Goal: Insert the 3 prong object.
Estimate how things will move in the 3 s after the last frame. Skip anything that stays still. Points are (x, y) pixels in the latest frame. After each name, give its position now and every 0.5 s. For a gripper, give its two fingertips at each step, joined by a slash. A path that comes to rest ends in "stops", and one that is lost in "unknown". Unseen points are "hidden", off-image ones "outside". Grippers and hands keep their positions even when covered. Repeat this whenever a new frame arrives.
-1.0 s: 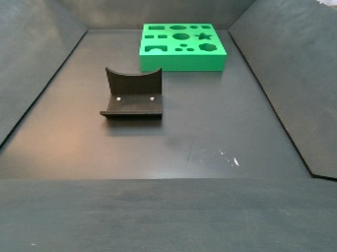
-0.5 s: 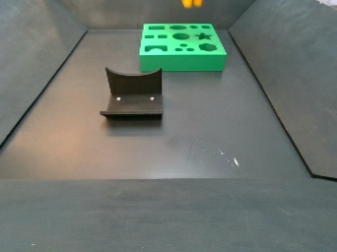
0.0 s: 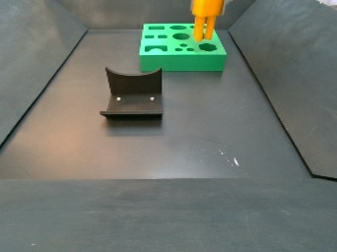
orange three-prong peg: (205, 14) (191, 22) (187, 25) (186, 25) (186, 28) (186, 34) (185, 41)
gripper: (193, 9)/(222, 14) (178, 18)/(206, 22) (175, 21)/(201, 27) (176, 21)/(200, 28) (176, 24)/(199, 31) (176, 31)/(198, 38) (176, 39)/(198, 46)

